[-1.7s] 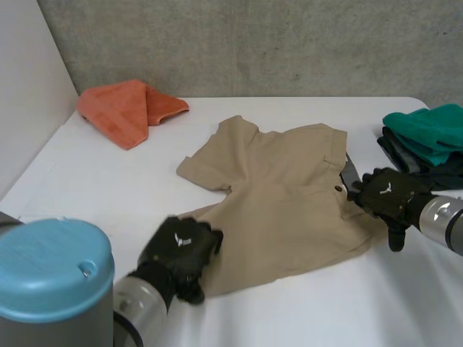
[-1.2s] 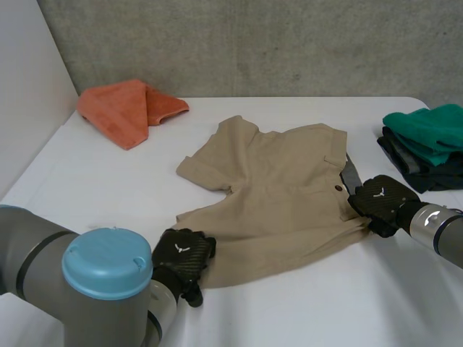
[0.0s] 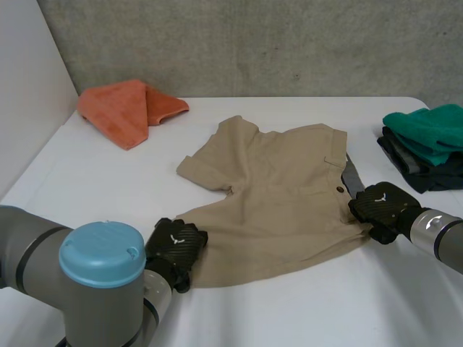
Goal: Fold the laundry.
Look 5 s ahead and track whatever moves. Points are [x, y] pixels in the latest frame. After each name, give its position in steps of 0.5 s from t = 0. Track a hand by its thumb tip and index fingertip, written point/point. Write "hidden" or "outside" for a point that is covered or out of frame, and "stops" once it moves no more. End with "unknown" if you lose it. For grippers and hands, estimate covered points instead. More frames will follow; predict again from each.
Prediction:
khaki shorts: [277, 205] [286, 220] [290, 222] [289, 206] [290, 193] [291, 188] [310, 187] [291, 184] [292, 186] stops
left robot hand: [184, 288]/[204, 237] [166, 305]/[197, 246] [169, 263]/[199, 208] [193, 176]/[209, 129] [201, 151]/[215, 99] [201, 192]/[220, 134] [198, 195]/[217, 134] [195, 187]/[211, 120] [230, 183]/[251, 115] [266, 179]/[291, 111] [281, 180]/[306, 127]
right robot hand: [375, 235]/[352, 206] [404, 258]/[375, 225] [408, 250]/[381, 216] [387, 201]/[369, 167] [384, 163]/[374, 121] [386, 226]/[369, 172] [421, 197]/[411, 170] [284, 195]/[248, 166] [304, 188]/[278, 145] [324, 181]/[308, 124] [351, 179]/[340, 120]

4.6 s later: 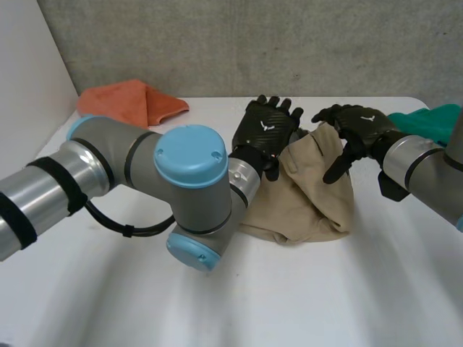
khaki shorts: [293, 188] [292, 187] [287, 188] [279, 191] [276, 194] [272, 196] [271, 196] [270, 194] [266, 191] [291, 168] [353, 142]
left robot hand: [273, 178]/[299, 110] [280, 179]/[304, 127] [260, 190]/[280, 143] [236, 212]/[255, 167] [241, 209]/[259, 164] [242, 211]/[261, 168] [243, 196]/[267, 143] [245, 178]/[280, 109] [247, 197]/[288, 126] stops
right robot hand: [328, 180]/[314, 120] [354, 179]/[343, 120] [344, 183]/[331, 126] [313, 194]/[296, 140] [309, 206]/[292, 155] [306, 218]/[292, 171] [305, 227]/[287, 176] [297, 236]/[274, 179] [284, 230]/[265, 173] [306, 179]/[290, 144] [375, 138]/[363, 112]

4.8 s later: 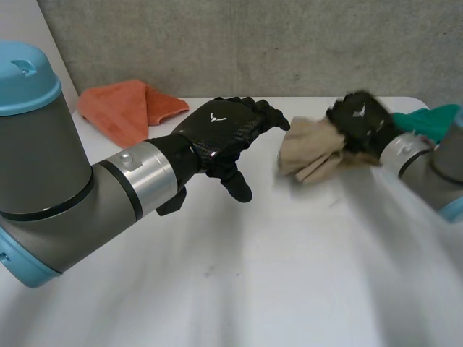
khaki shorts: [328, 148] [391, 134] [430, 123] [430, 122] [430, 126] [429, 127] stops
left robot hand: [247, 199]/[287, 128] [250, 202]/[290, 131] [255, 203]/[295, 131] [264, 203]/[308, 127] [238, 193]/[280, 117] [156, 161]/[181, 100] [93, 138]/[106, 90] [109, 151]/[123, 111] [115, 154]/[132, 120] [116, 155]/[135, 125] [116, 155]/[135, 124]
right robot hand: [347, 147]/[330, 114] [416, 124]/[412, 107] [458, 107]/[462, 100] [460, 102]/[462, 96] outside outside [343, 215]/[320, 151] [345, 226]/[322, 162] [350, 233]/[328, 171] [351, 237]/[330, 175] [353, 239]/[332, 176]
human hand on the left: outside outside outside outside outside outside outside outside outside [414, 62]/[402, 48] [194, 94]/[184, 88]
human hand with wristwatch on the right: outside outside outside outside outside outside outside outside outside [396, 173]/[373, 179] [364, 170]/[335, 175]

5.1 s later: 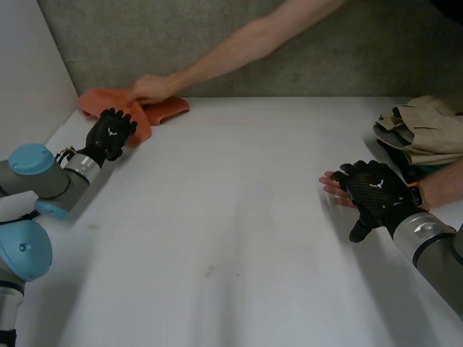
orange towel: [131, 112] [84, 66] [80, 100] [93, 137] [97, 140] [121, 154] [177, 188] [218, 213] [231, 220] [231, 221] [236, 219]
left robot hand: [116, 155]/[135, 124] [111, 150]/[131, 115] [114, 166]/[137, 119] [114, 171]/[134, 126] [107, 161]/[120, 129] [129, 158]/[139, 130] [193, 163]/[206, 127] [285, 200]/[313, 140] [266, 179]/[298, 97] [211, 174]/[242, 106] [209, 195]/[240, 152]
right robot hand: [354, 239]/[333, 176] [353, 241]/[332, 179] [352, 244]/[330, 182] [352, 247]/[330, 186] [352, 251]/[329, 189] [351, 242]/[331, 180] [349, 214]/[336, 150] [361, 192]/[352, 127] [365, 192]/[345, 125] [341, 211]/[317, 163] [330, 208]/[309, 175]
human hand on the left: [140, 102]/[130, 98] outside [301, 67]/[294, 59] outside outside outside outside outside outside outside outside

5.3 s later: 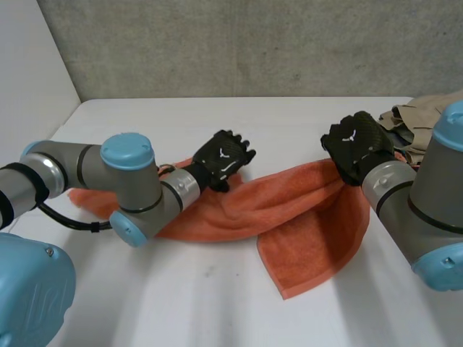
orange towel: [242, 215] [251, 205] [261, 125] [249, 142] [241, 195] [243, 201] [244, 201] [246, 212] [251, 211] [243, 153] [237, 135]
left robot hand: [226, 189]/[253, 153] [216, 170]/[239, 138] [170, 80]/[178, 58] [153, 155]/[166, 122] [159, 219]/[189, 174] [165, 205]/[200, 168] [171, 205]/[203, 178] [123, 236]/[155, 199] [82, 232]/[107, 186] [93, 142]/[98, 96] [88, 131]/[88, 81]
right robot hand: [347, 180]/[325, 142] [356, 163]/[329, 117] [370, 76]/[355, 43] [366, 139]/[350, 105] [368, 224]/[344, 182] [373, 233]/[348, 191] [372, 236]/[347, 194] [397, 243]/[366, 204] [415, 218]/[383, 184] [386, 160]/[365, 126] [374, 176]/[362, 138]

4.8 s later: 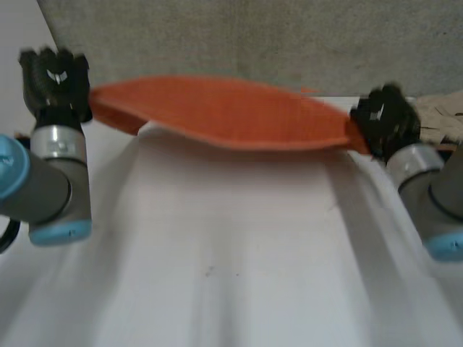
orange towel: [233, 114] [242, 168] [246, 173] [260, 226] [265, 215] [266, 212] [271, 214] [279, 218] [288, 223] stops
left robot hand: [87, 118]/[85, 64] [90, 150]/[91, 107] [85, 186]/[90, 146] [81, 231]/[98, 186] [109, 203]/[119, 148] [121, 202]/[129, 143] [130, 206]/[140, 143] [144, 200]/[157, 134] [158, 194]/[175, 125] [217, 228]/[238, 169] [204, 220]/[225, 157]
right robot hand: [375, 153]/[354, 116] [374, 211]/[373, 172] [408, 214]/[399, 194] [443, 236]/[407, 207] [423, 207]/[388, 160] [418, 222]/[393, 176] [390, 237]/[366, 194] [338, 232]/[308, 184] [287, 228]/[250, 174] [356, 262]/[330, 208] [370, 228]/[345, 187]

